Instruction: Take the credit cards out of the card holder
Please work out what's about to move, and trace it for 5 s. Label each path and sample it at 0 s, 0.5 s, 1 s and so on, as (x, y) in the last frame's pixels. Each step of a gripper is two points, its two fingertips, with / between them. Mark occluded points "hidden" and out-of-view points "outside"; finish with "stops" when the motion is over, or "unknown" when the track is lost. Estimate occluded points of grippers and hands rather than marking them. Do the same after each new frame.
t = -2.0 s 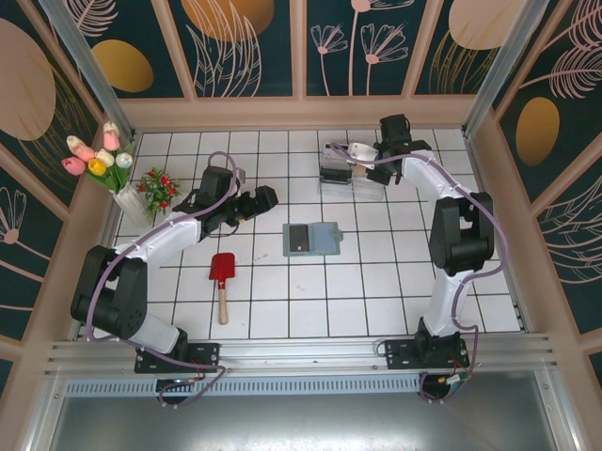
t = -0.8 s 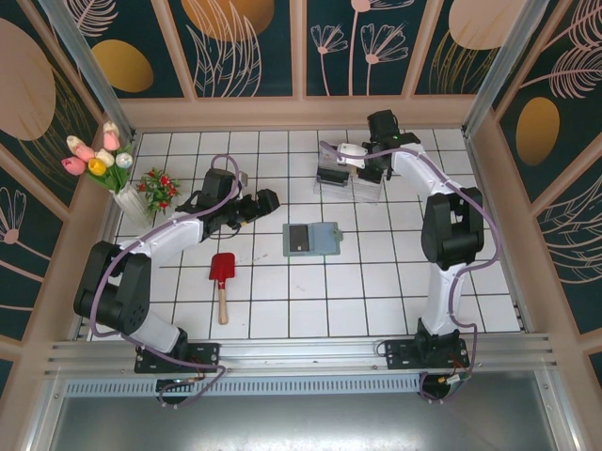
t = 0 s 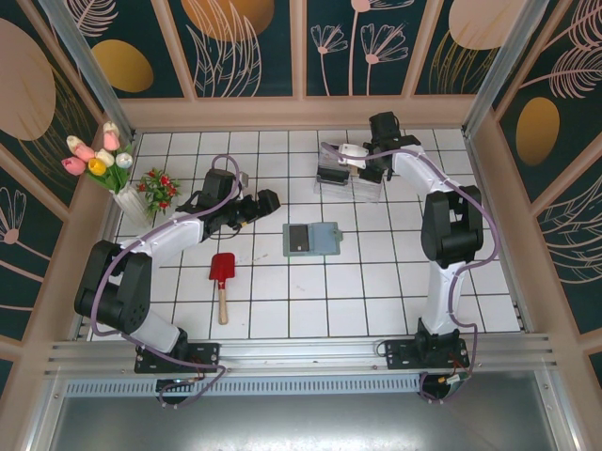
robot's left gripper: (254, 215)/(277, 204) (254, 217)/(277, 205) (254, 218)/(277, 206) (253, 221)/(276, 209) (266, 227)/(289, 217) (277, 231)/(296, 222) (285, 234)/(295, 228) (288, 236)/(296, 232) stops
robot's right gripper: (362, 168)/(362, 168) (364, 167)/(365, 163) (364, 166)/(365, 159) (363, 158)/(368, 152) (341, 177)/(351, 175) (317, 218)/(326, 222) (307, 230)/(311, 232) (308, 234)/(311, 236) (307, 237)/(311, 238) (307, 237)/(310, 238) (312, 236)/(317, 237)

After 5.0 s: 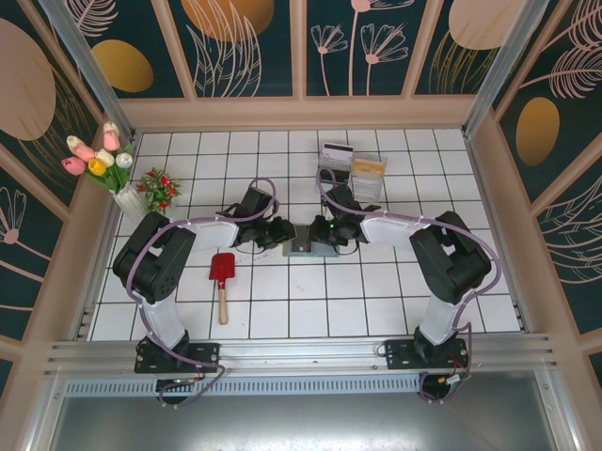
black credit card: (301, 239) (301, 239) (301, 239) (301, 239) (302, 239) (303, 239) (305, 240) (306, 240) (308, 239) (310, 238) (318, 237)
robot's right gripper: (312, 236)/(317, 237) (309, 237)/(313, 238) (310, 238)/(314, 240) (310, 240)/(315, 242) (308, 240)/(313, 242) (311, 241)/(311, 241) (315, 241)/(316, 241) (312, 241)/(316, 243) (310, 241)/(313, 243) (317, 240)/(317, 241) (325, 238)/(325, 239)

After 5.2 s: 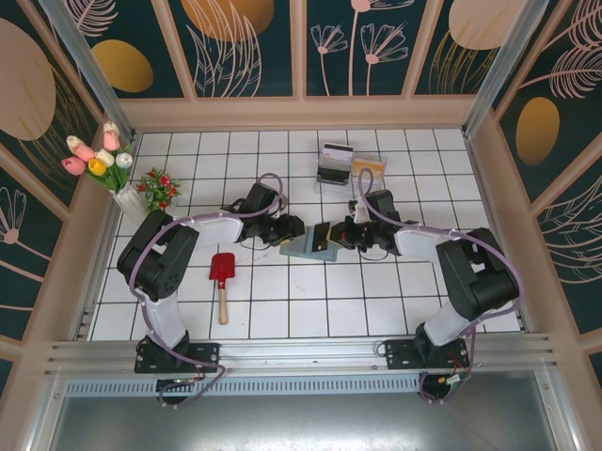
black credit card: (322, 237) (314, 221) (309, 205) (308, 193) (306, 185) (323, 172) (331, 161) (334, 160) (332, 167) stops
robot's left gripper: (292, 237)/(303, 232) (294, 215)/(305, 205) (306, 197)/(306, 196) (304, 183)/(304, 182) (301, 177)/(301, 177) (279, 192)/(288, 176) (249, 207)/(267, 190) (247, 213)/(267, 198) (248, 215)/(268, 199) (249, 219)/(269, 203) (252, 221)/(271, 205)
robot's right gripper: (328, 237)/(328, 237) (322, 219)/(322, 219) (318, 207)/(318, 207) (315, 197)/(316, 202) (313, 190)/(313, 191) (327, 181)/(327, 181) (339, 164)/(340, 164) (344, 166)/(344, 165) (341, 173)/(341, 172) stops

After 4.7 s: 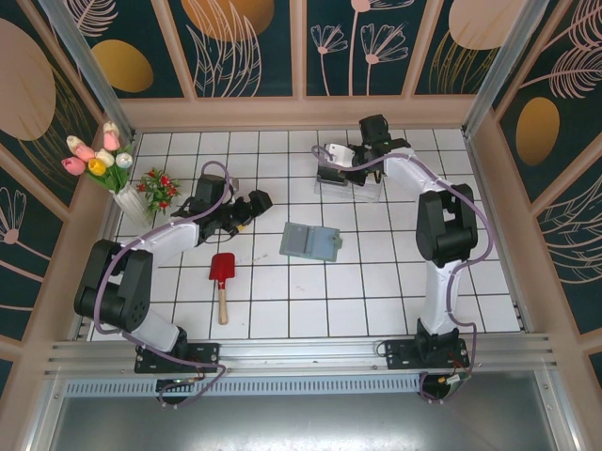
robot's left gripper: (250, 220)/(270, 204) (252, 222)/(271, 206) (252, 223)/(272, 207) (252, 223)/(272, 207) (260, 235)/(281, 224) (278, 238)/(294, 232) (281, 239)/(295, 233) (283, 240)/(294, 236) (279, 240)/(289, 237) stops
robot's right gripper: (340, 171)/(340, 170) (339, 174)/(339, 173) (340, 175)/(341, 171) (339, 165)/(341, 160) (337, 186)/(341, 183) (333, 224)/(341, 227) (325, 251)/(333, 254) (328, 248)/(331, 250) (325, 242)/(330, 244) stops

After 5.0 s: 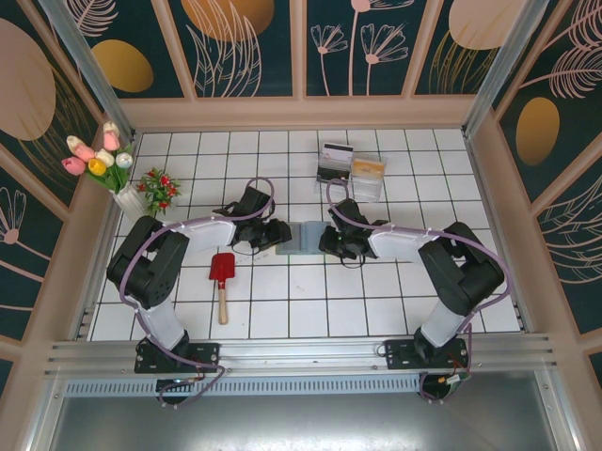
robot's left gripper: (279, 242)/(289, 238) (282, 242)/(291, 239) (288, 240)/(297, 236) (298, 238)/(306, 234) (304, 236)/(312, 232) (299, 233)/(307, 229) (293, 236)/(300, 231) (299, 239)/(304, 236) stops
robot's right gripper: (324, 245)/(329, 247) (323, 245)/(328, 247) (323, 245)/(328, 246) (325, 242)/(330, 244) (327, 232)/(332, 235) (328, 228)/(333, 230) (322, 233)/(323, 233) (323, 237)/(325, 238) stops

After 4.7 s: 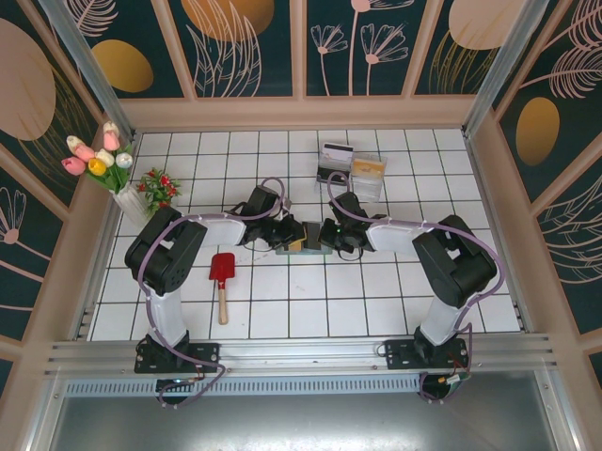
black credit card: (311, 236) (302, 224) (292, 212) (307, 185) (311, 179) (312, 175) (324, 150) (327, 155) (332, 165) stops
robot's left gripper: (303, 238)/(305, 237) (298, 235)/(298, 235) (282, 218)/(282, 218) (300, 186)/(300, 186) (304, 183)/(304, 183) (298, 185)/(300, 179) (270, 195)/(283, 178) (251, 208)/(272, 191) stops
robot's right gripper: (323, 238)/(324, 239) (323, 238)/(325, 239) (320, 219)/(327, 222) (324, 185)/(331, 193) (319, 178)/(320, 183) (317, 177)/(317, 178) (330, 146)/(330, 146) (330, 161)/(330, 161) (339, 169)/(339, 168) stops

